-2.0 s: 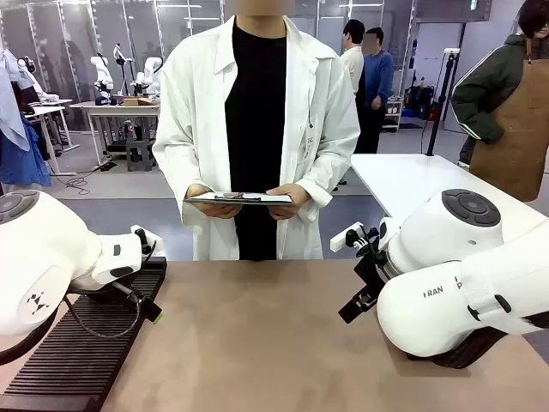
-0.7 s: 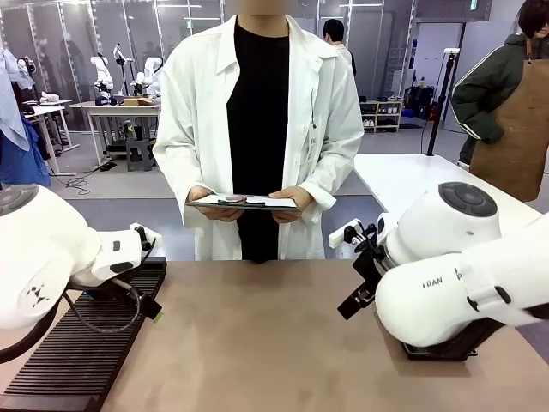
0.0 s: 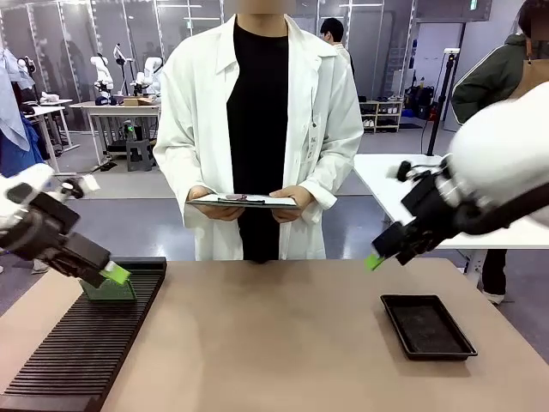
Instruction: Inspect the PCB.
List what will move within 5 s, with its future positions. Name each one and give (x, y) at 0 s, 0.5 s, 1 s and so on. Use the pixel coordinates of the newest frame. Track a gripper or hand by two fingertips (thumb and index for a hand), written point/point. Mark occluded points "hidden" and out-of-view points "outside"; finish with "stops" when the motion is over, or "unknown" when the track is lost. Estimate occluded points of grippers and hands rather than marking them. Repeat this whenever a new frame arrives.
clipboard with white paper: (243, 202) (243, 200) (244, 198) (245, 197) (246, 197) (250, 197) stops
dark red pen: (236, 197) (237, 195) (238, 194) (238, 193) (239, 192) (243, 192) (244, 192) stops
hand on the left: (210, 193)/(242, 210) (210, 192)/(243, 209) (211, 191)/(244, 208) (212, 190)/(244, 207) (213, 189)/(245, 206) (215, 189)/(248, 206) (216, 189)/(249, 206) (216, 188)/(248, 204) stops
robot's left gripper: (126, 281)/(104, 282) (39, 241)/(44, 266) outside outside outside outside (59, 293)/(49, 276) (70, 297)/(60, 277) (70, 301)/(69, 275) (71, 302)/(87, 273) (75, 295)/(92, 268)
robot's right gripper: (397, 263)/(368, 269) (452, 258)/(440, 232) (514, 283)/(512, 247) (519, 285)/(517, 248) (526, 286)/(525, 248) stops

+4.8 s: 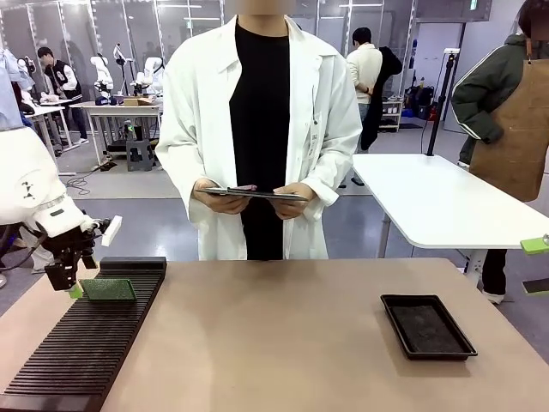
green circuit board: (108, 289) (108, 289) (108, 289) (108, 289) (106, 278) (104, 264) (102, 251) (114, 244) (138, 221) (155, 197) (156, 197)
clipboard with white paper: (251, 194) (251, 194) (251, 194) (251, 195) (252, 195) (253, 196) (254, 197) (257, 197) (262, 198) (262, 197) (274, 197)
dark red pen: (244, 188) (244, 188) (242, 188) (243, 189) (244, 190) (245, 191) (245, 192) (248, 192) (252, 195) (252, 194) (262, 195)
hand on the right: (274, 191)/(270, 201) (273, 191)/(270, 201) (273, 191)/(270, 201) (273, 191)/(271, 202) (274, 191)/(272, 203) (275, 192)/(274, 204) (276, 192)/(275, 204) (278, 192)/(276, 204) (280, 191)/(280, 207) (280, 190)/(281, 206) (287, 188)/(288, 207)
robot's left gripper: (75, 297)/(91, 270) (75, 293)/(90, 266) (81, 294)/(94, 269) (90, 293)/(92, 291) (90, 296)/(92, 293) (90, 292)/(91, 291) (83, 259)/(83, 258) (99, 262)/(99, 262) (135, 233)/(135, 234) (157, 204)/(157, 205) (158, 203)/(158, 204)

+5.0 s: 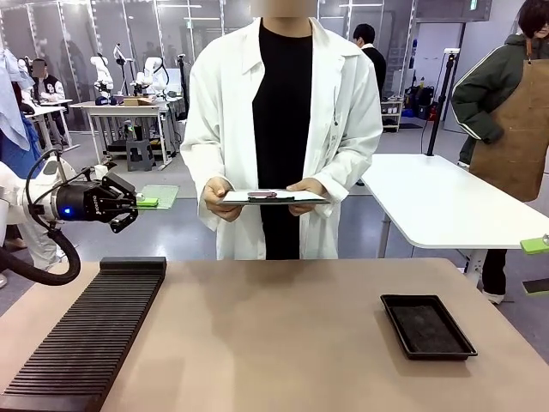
green circuit board: (156, 197) (156, 197) (157, 197) (157, 197) (157, 197) (157, 197) (157, 197) (161, 195) (169, 189) (181, 181) (207, 166)
clipboard with white paper: (274, 197) (278, 199) (283, 200) (287, 201) (304, 194) (292, 196) (283, 197) (271, 198) (267, 201) (270, 205) (275, 205)
dark red pen: (262, 195) (266, 195) (270, 196) (274, 197) (291, 191) (280, 193) (270, 193) (260, 194) (257, 198) (260, 203) (264, 202)
hand on the left: (220, 193)/(242, 208) (197, 189)/(216, 207) (174, 184)/(190, 207) (151, 179)/(165, 206) (152, 186)/(140, 194) (153, 186)/(140, 193) (154, 186)/(140, 193) (159, 184)/(145, 192) (167, 179)/(154, 187) (179, 171)/(166, 180) (200, 155)/(195, 168)
hand on the right: (287, 188)/(288, 207) (291, 189)/(293, 207) (295, 190)/(297, 206) (299, 191)/(301, 206) (305, 186)/(303, 200) (294, 187)/(294, 203) (289, 187)/(289, 203) (289, 188)/(289, 203) (290, 191)/(292, 209) (290, 194)/(293, 215) (292, 193)/(294, 215)
robot's left gripper: (158, 203)/(158, 204) (158, 203)/(158, 204) (158, 203)/(158, 204) (158, 203)/(158, 204) (158, 203)/(158, 204) (158, 203)/(158, 204) (158, 203)/(158, 204) (153, 191)/(156, 216) (153, 189)/(156, 218) (149, 184)/(153, 222) (149, 185)/(153, 222)

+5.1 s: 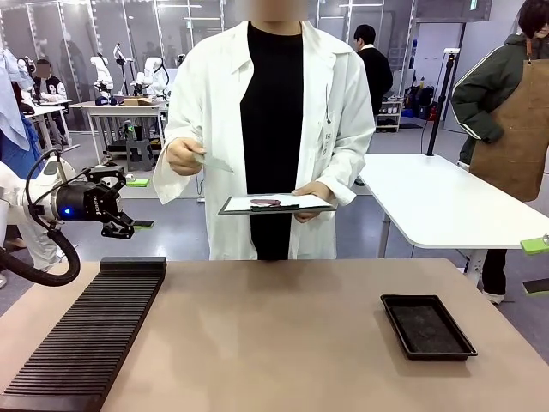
green circuit board: (213, 163) (258, 138) (270, 140) (275, 142) (277, 146) (286, 147) (300, 150) (340, 160) (379, 170) (388, 188) (376, 203)
clipboard with white paper: (276, 204) (272, 201) (276, 195) (279, 195) (279, 195) (290, 195) (298, 194) (319, 199) (339, 203) (339, 207) (329, 209)
dark red pen: (265, 202) (261, 198) (264, 191) (268, 191) (268, 191) (277, 192) (287, 190) (309, 195) (332, 200) (331, 204) (320, 206)
hand on the left: (204, 152)/(202, 165) (241, 142)/(235, 154) (250, 136)/(250, 148) (256, 139)/(255, 150) (260, 141)/(258, 151) (270, 147)/(263, 152) (282, 147)/(282, 154) (317, 158)/(318, 166) (353, 169)/(353, 177) (361, 184)/(360, 194) (352, 197)/(350, 208)
hand on the right: (293, 193)/(294, 215) (290, 191)/(292, 209) (292, 186)/(293, 204) (293, 186)/(294, 204) (294, 186)/(295, 204) (301, 186)/(301, 204) (309, 186)/(309, 201) (328, 188)/(324, 206) (347, 190)/(340, 211) (350, 190)/(338, 215) (344, 191)/(331, 219)
robot's left gripper: (149, 185)/(153, 222) (149, 185)/(154, 222) (99, 181)/(108, 224) outside outside stops

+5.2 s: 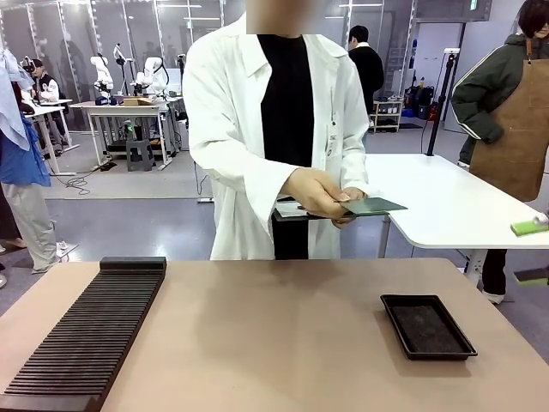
green circuit board: (371, 205) (365, 208) (366, 207) (370, 210) (374, 214) stops
hand on the left: (348, 198)/(346, 210) (343, 200)/(341, 213) (344, 200)/(343, 212) (347, 203)/(346, 215) (350, 205)/(349, 218) (349, 207)/(348, 219) (349, 208)/(348, 220) (350, 208)/(348, 220) (350, 208)/(348, 220) (349, 204)/(350, 222) (341, 188)/(354, 230)
robot's right gripper: (517, 278)/(514, 234) (467, 238)/(462, 183) (424, 234)/(419, 178) (396, 242)/(393, 185) (373, 233)/(372, 210) (372, 220)/(372, 218) stops

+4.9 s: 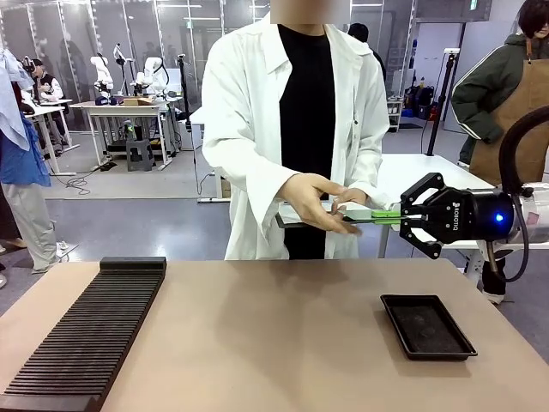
green circuit board: (372, 216) (372, 216) (372, 216) (372, 217) (375, 234) (403, 270) (419, 287) (420, 301) (419, 310) (419, 317) (420, 324)
clipboard with white paper: (330, 214) (316, 215) (316, 216) (307, 215) (283, 209) (284, 208) (268, 209) (256, 208) (255, 204) (270, 204) (284, 203)
dark red pen: (323, 211) (313, 214) (310, 216) (297, 214) (277, 203) (276, 174) (259, 179) (245, 172) (263, 173) (266, 173) (268, 173)
hand on the left: (347, 191)/(357, 231) (319, 179)/(341, 227) (310, 192)/(312, 213) (302, 204)/(295, 211) (292, 203)/(283, 209) (284, 175)/(281, 181) (263, 178)/(266, 187) (253, 177)/(254, 185) (270, 179)/(269, 189) (272, 178)/(271, 187) (274, 177)/(273, 186)
hand on the right: (336, 200)/(333, 221) (327, 200)/(324, 221) (323, 201)/(323, 221) (318, 199)/(319, 220) (306, 195)/(315, 216) (306, 195)/(313, 218) (285, 193)/(293, 218) (270, 192)/(279, 216) (273, 190)/(277, 211) (285, 189)/(290, 211) (297, 188)/(302, 211)
robot's right gripper: (372, 220)/(372, 218) (372, 220)/(372, 218) (372, 220)/(372, 218) (372, 220)/(372, 218) (382, 249)/(382, 247) (410, 287)/(409, 285) (423, 301)/(423, 300) (424, 314)/(423, 314) (423, 324)/(423, 324) (429, 334)/(420, 328) (440, 327)/(419, 316)

